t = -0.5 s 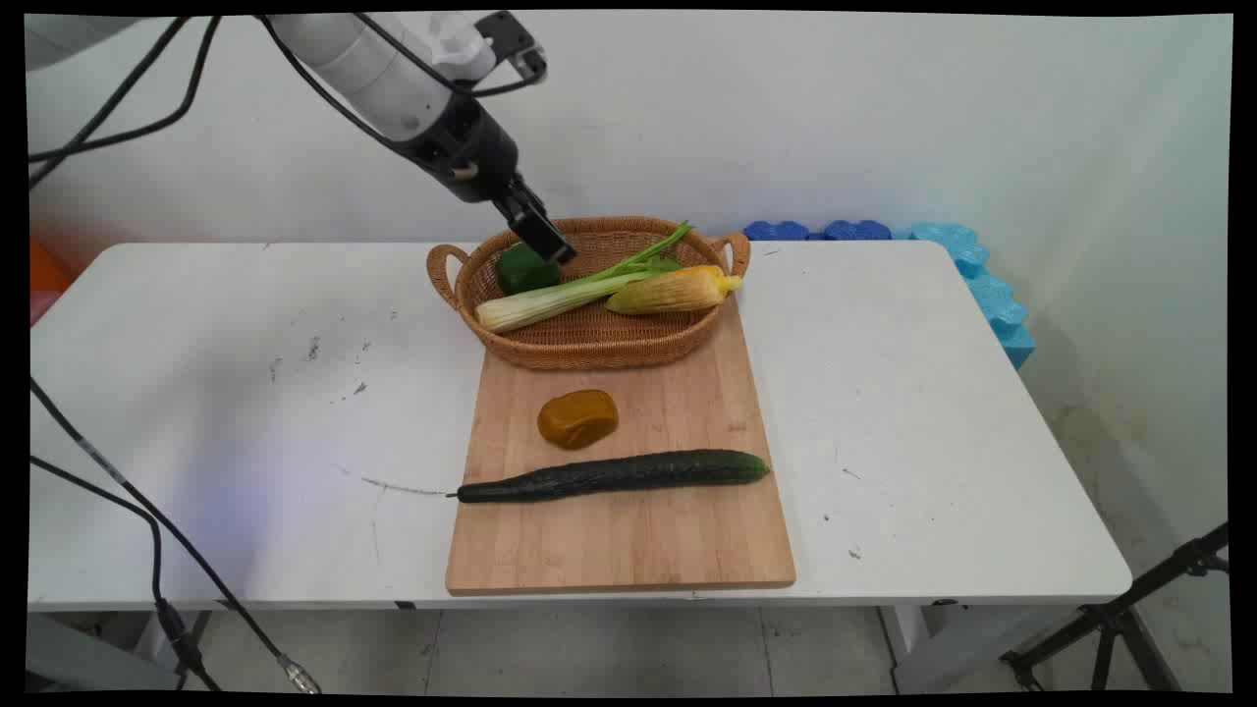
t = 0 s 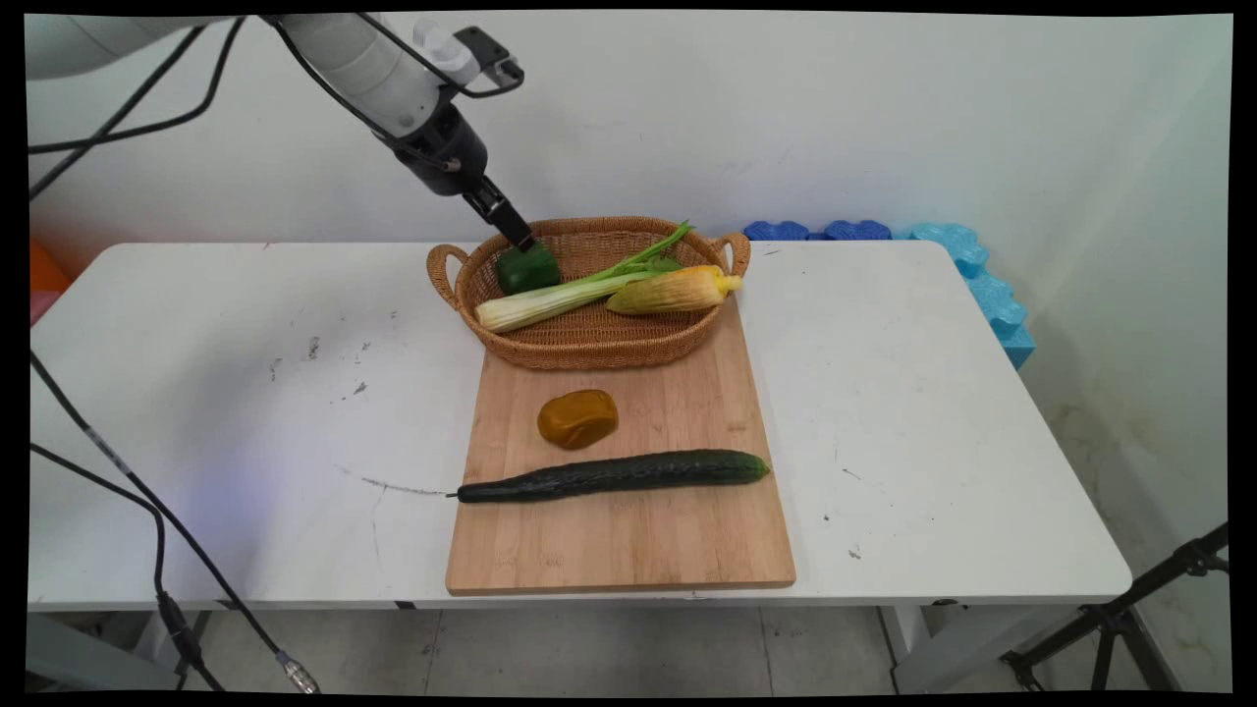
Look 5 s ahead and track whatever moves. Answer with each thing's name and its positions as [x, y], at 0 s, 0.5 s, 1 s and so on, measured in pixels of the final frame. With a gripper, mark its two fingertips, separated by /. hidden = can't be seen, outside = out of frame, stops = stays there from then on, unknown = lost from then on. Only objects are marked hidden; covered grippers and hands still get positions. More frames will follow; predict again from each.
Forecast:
green bell pepper: [528, 269] [528, 269] [529, 269] [531, 270] [534, 263] [538, 234] [562, 227] [604, 304] [639, 409] [659, 487] [668, 511]
black robot gripper: [528, 247]/[524, 234] [531, 254]/[529, 238] [535, 261]/[533, 243] [544, 270]/[539, 251] [550, 267]/[544, 248] [550, 232]/[546, 215] [572, 226]/[567, 210] [612, 310]/[607, 288] [642, 420]/[640, 393] [654, 502]/[658, 467] [657, 539]/[658, 488]

